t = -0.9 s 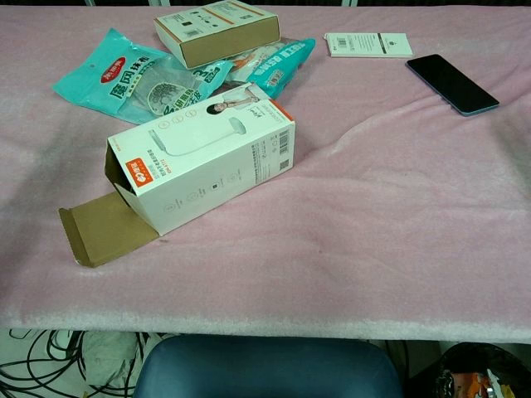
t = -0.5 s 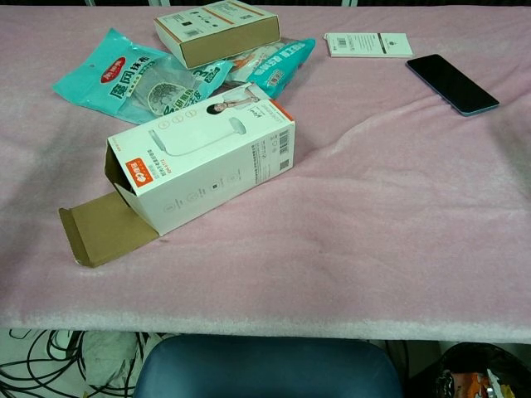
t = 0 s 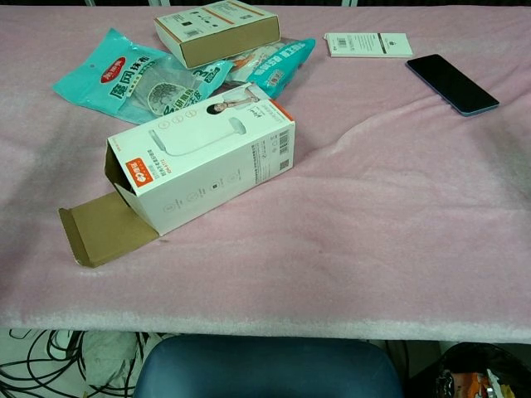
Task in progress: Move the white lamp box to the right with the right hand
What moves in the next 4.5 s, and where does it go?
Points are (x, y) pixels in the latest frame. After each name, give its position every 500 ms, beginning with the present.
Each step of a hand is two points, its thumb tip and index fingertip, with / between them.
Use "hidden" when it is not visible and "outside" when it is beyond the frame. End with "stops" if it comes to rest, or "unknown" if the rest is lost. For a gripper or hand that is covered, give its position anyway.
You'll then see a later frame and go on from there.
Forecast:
white lamp box: (191, 163) (191, 163) (191, 163) (191, 163) (191, 163) (186, 161) (185, 157) (194, 121) (280, 28) (465, 21)
five-fingered robot hand: outside outside (371, 134)/(282, 12) (271, 155)/(173, 63) (233, 163)/(140, 86) (226, 177)/(132, 109) (222, 182)/(129, 120) (226, 152)/(137, 78) (300, 58)/(226, 0) (461, 36)/(407, 0)

